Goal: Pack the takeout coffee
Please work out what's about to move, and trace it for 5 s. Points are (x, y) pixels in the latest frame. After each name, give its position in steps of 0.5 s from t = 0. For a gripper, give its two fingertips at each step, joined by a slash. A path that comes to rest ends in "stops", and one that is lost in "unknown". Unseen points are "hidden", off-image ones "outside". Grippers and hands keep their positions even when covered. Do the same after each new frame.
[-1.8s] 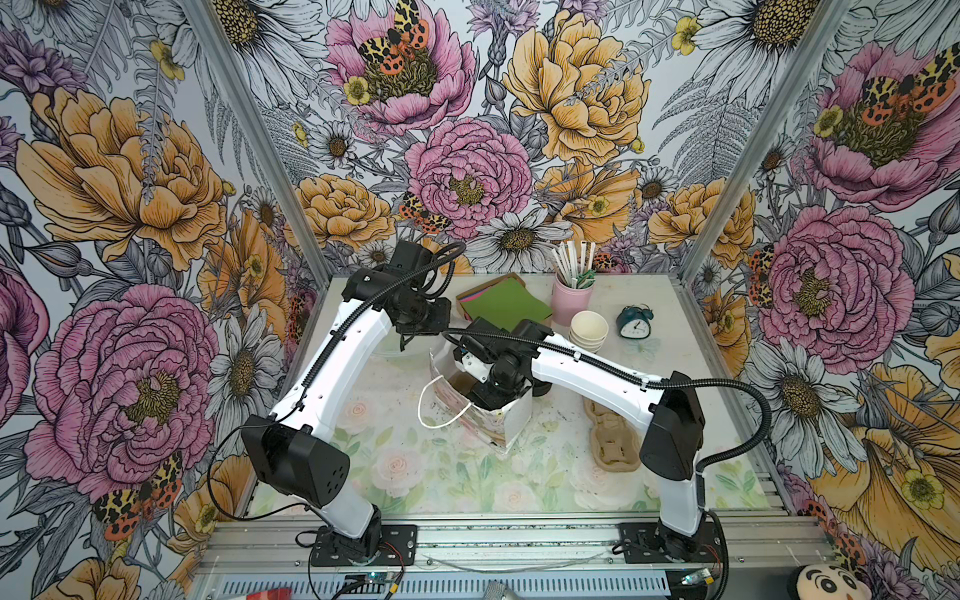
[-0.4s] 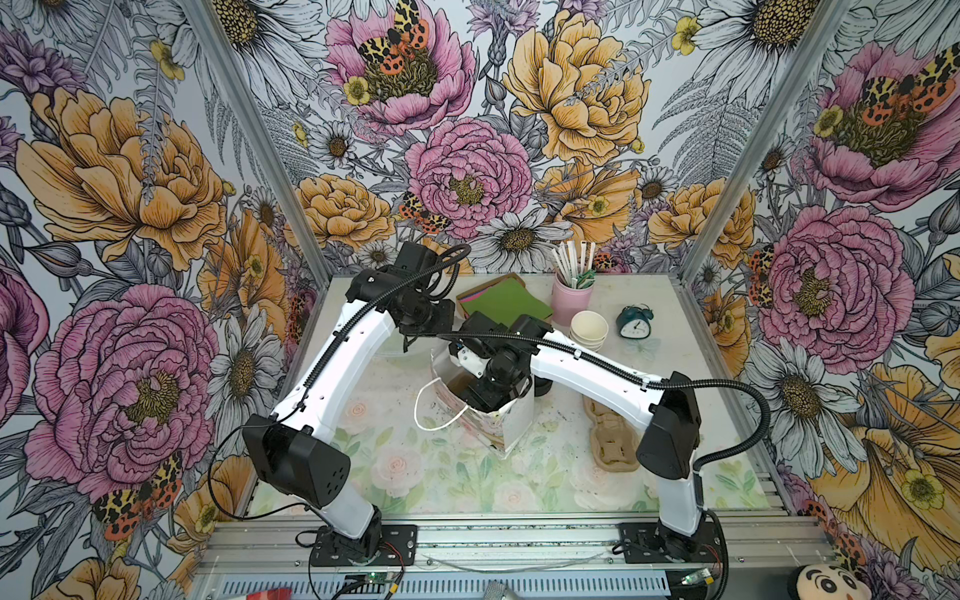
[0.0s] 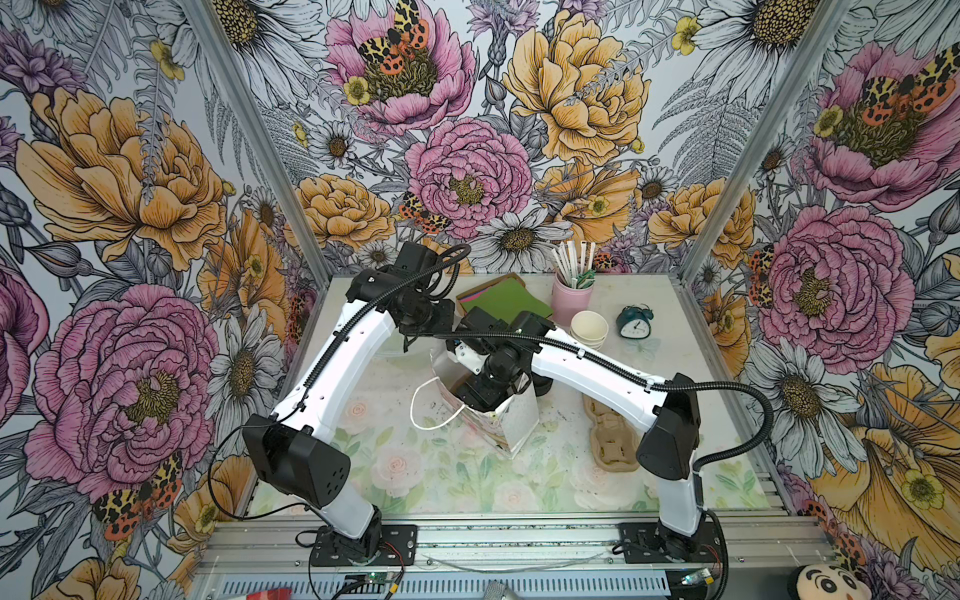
robot's right gripper: (467, 408)/(495, 380) (466, 408)/(494, 379) (465, 402)/(494, 374) (470, 394)/(494, 372) (475, 388)/(492, 372) (479, 383)/(491, 372) (482, 386)/(493, 377) (482, 373)/(486, 369) (468, 336)/(480, 328) (493, 267)/(521, 260) (572, 251)/(606, 254)

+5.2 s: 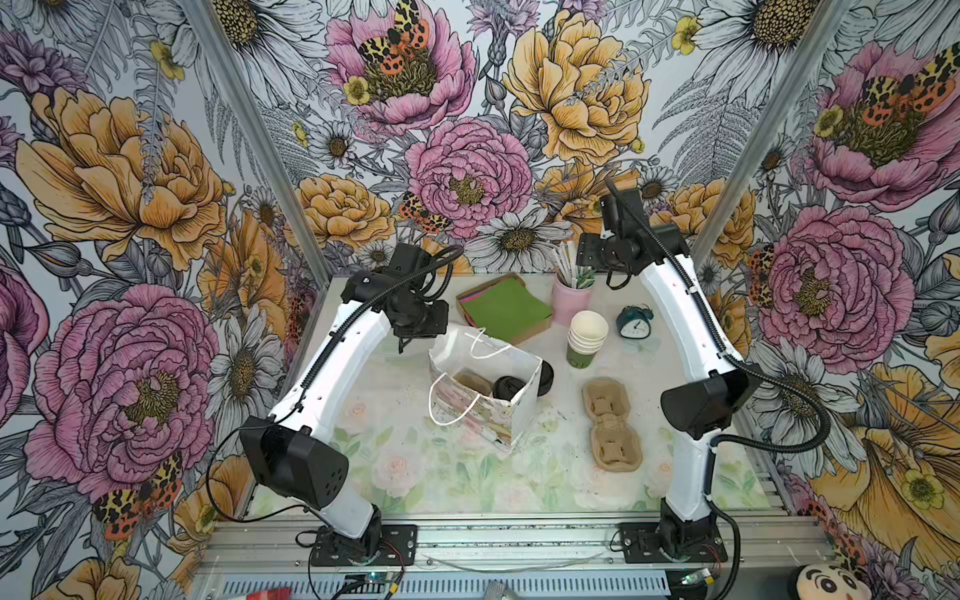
white wrapped straw: (571, 271) (571, 271) (571, 271) hidden hidden hidden hidden hidden hidden (564, 253) (569, 242)
robot's right gripper: (582, 252)/(613, 256) (590, 244)/(609, 248) (587, 255)/(602, 258) (580, 265)/(594, 267) (569, 268)/(583, 268) (564, 275)/(577, 276) (566, 278)/(579, 279) (567, 275)/(578, 276) (575, 276)/(576, 276) (583, 260)/(584, 260) (593, 247)/(594, 247)

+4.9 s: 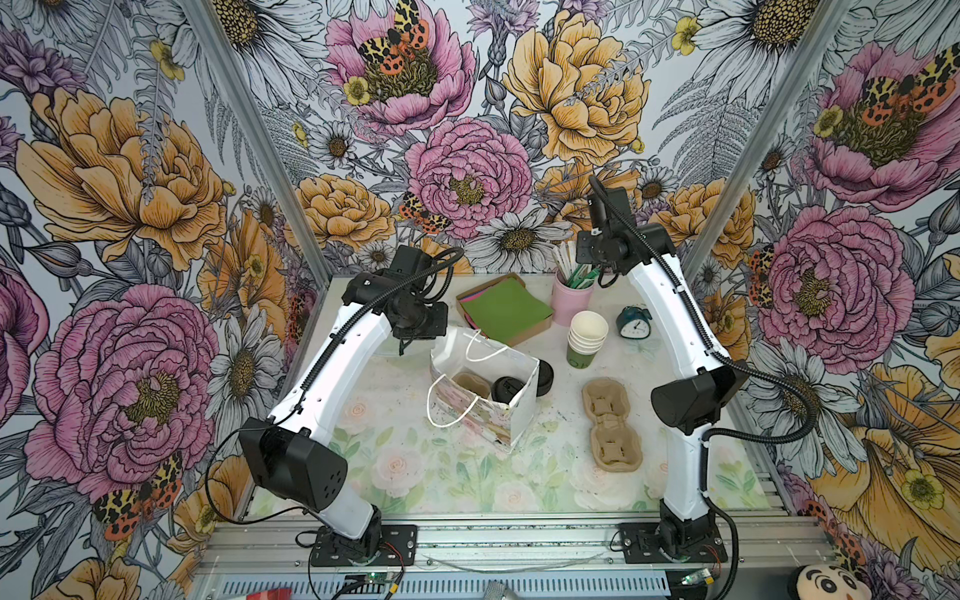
floral paper bag: (485, 390) (485, 390) (486, 390) (487, 389) (487, 388) (488, 389) (489, 390) (488, 391) (487, 392) (486, 393) (471, 375)
white wrapped straw: (569, 243) (570, 240) (564, 240) (526, 272) (512, 299) (516, 322) (513, 340) (498, 350) (483, 361) (470, 375) hidden
robot's left gripper: (438, 331)/(439, 331) (438, 331)/(439, 331) (439, 330)/(440, 330) (440, 329)/(441, 329) (441, 328)/(442, 328) (445, 329)/(446, 329) (446, 329)/(447, 329) (444, 330)/(445, 330) (444, 330)/(445, 330) (442, 330)/(443, 330) (417, 335)/(418, 335)
robot's right gripper: (593, 247)/(594, 247) (600, 231)/(601, 231) (582, 223)/(584, 223) (531, 259)/(532, 259) (539, 272)/(540, 272) (543, 300)/(544, 300) (537, 313)/(538, 312) (516, 329)/(517, 329) (489, 331)/(490, 330) (465, 338)/(485, 326) (489, 292)/(514, 285)

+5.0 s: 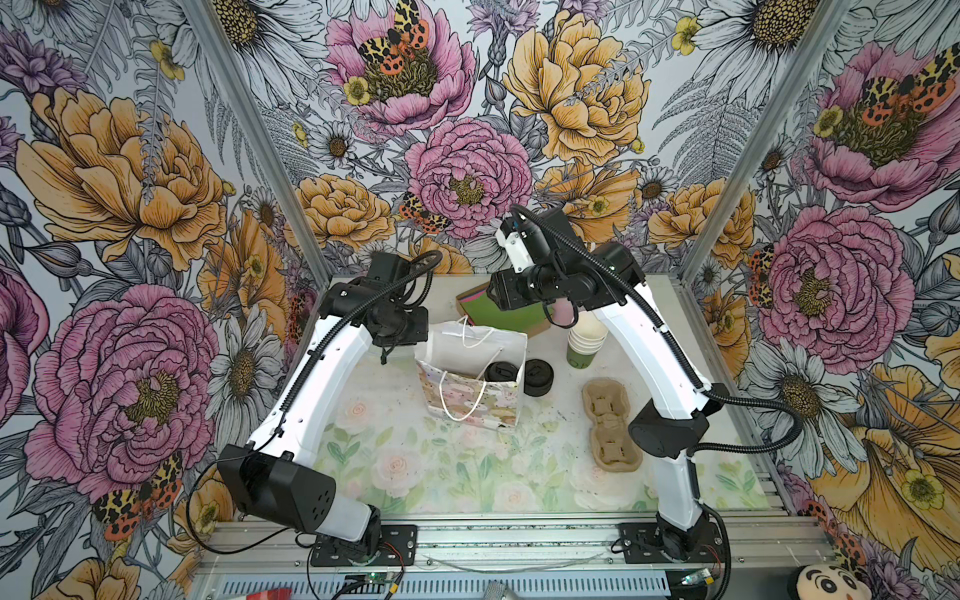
floral paper bag: (471, 375) (444, 371) (422, 371) (423, 369) (423, 369) (423, 369) (423, 369) (424, 369) (428, 369) (433, 369) (439, 368)
coffee cup with black lid: (501, 382) (475, 376) (453, 375) (453, 374) (453, 374) (453, 374) (453, 374) (454, 374) (457, 374) (463, 374) (468, 374)
green napkin: (507, 307) (507, 307) (507, 307) (506, 309) (506, 309) (506, 310) (507, 310) (508, 304) (506, 287) (500, 278) (490, 283)
robot's left gripper: (417, 335)/(418, 335) (387, 344)/(388, 344) (363, 352)/(364, 351) (362, 353)/(363, 353) (363, 353)/(364, 353) (363, 353)/(364, 353) (363, 353)/(364, 352) (365, 350)/(366, 350) (366, 349)/(367, 349) (376, 345)/(377, 345) (385, 338)/(386, 338)
robot's right gripper: (489, 292)/(514, 285) (522, 277)/(551, 276) (513, 298)/(541, 301) (494, 332)/(519, 331) (495, 343)/(511, 343) (500, 342)/(501, 342) (509, 324)/(510, 324) (515, 299)/(516, 299) (516, 268)/(516, 267) (508, 259)/(510, 259) (507, 253)/(508, 253)

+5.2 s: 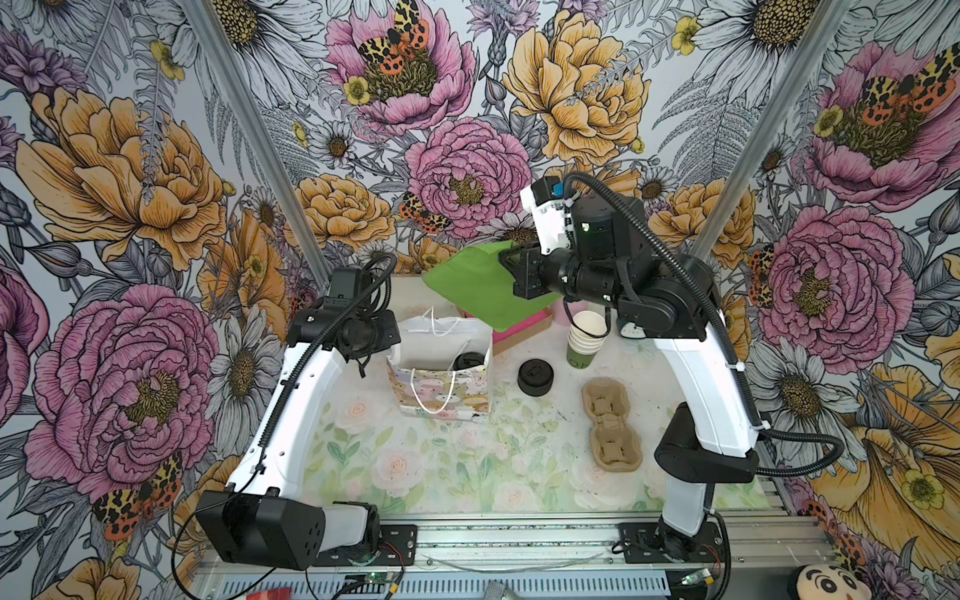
green napkin: (486, 285) (465, 295) (451, 316) (451, 326) (443, 336) (441, 343) (444, 344) (438, 351) (434, 357) stops
robot's left gripper: (387, 337)/(388, 336) (390, 336)/(391, 335) (390, 336)/(391, 335) (390, 336)/(391, 335) (390, 335)/(391, 335) (391, 334)/(392, 334) (391, 333)/(392, 333) (391, 333)/(392, 333) (392, 333)/(393, 333) (392, 333)/(393, 333) (379, 325)/(398, 318)
robot's right gripper: (501, 256)/(502, 256) (476, 268)/(477, 267) (461, 297)/(462, 296) (469, 310)/(470, 309) (456, 310)/(458, 309) (460, 330)/(461, 329) (447, 343)/(450, 340) (417, 370)/(440, 347) (426, 324)/(457, 307) (440, 351)/(460, 339) (436, 338)/(456, 326)

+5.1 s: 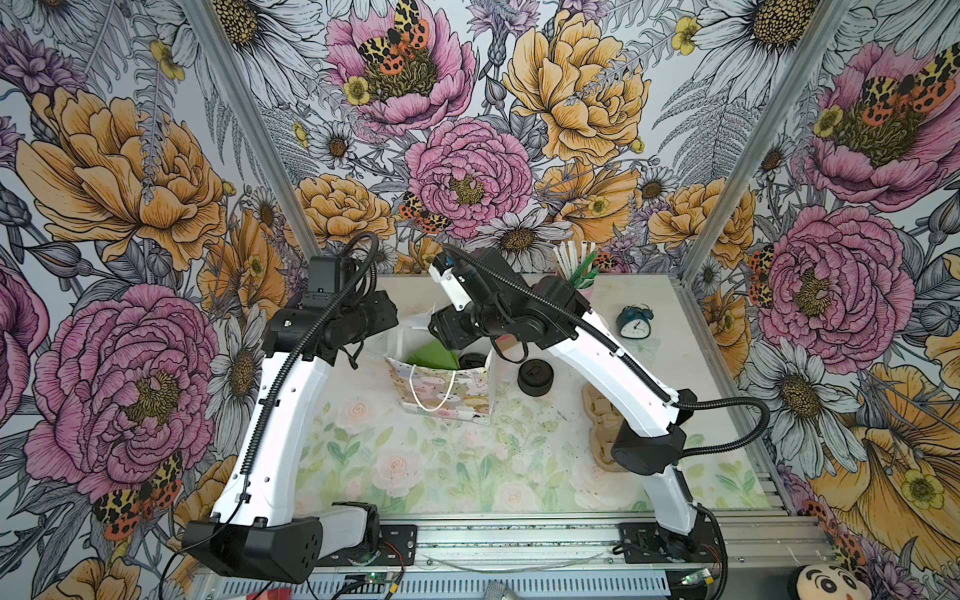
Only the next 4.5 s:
robot's left gripper: (372, 318)/(395, 308) (324, 293)/(361, 275) (292, 293)/(337, 271) (287, 323)/(325, 298) (319, 354)/(354, 334) (337, 355)/(372, 340) (366, 351)/(402, 347) (352, 351)/(390, 343) (355, 350)/(393, 343) unknown
robot's right gripper: (432, 328)/(457, 314) (455, 292)/(487, 279) (529, 262)/(566, 255) (637, 294)/(680, 305) (636, 345)/(673, 356) (628, 346)/(664, 352) (627, 360)/(665, 365) (634, 344)/(672, 351) (633, 345)/(671, 352) unknown

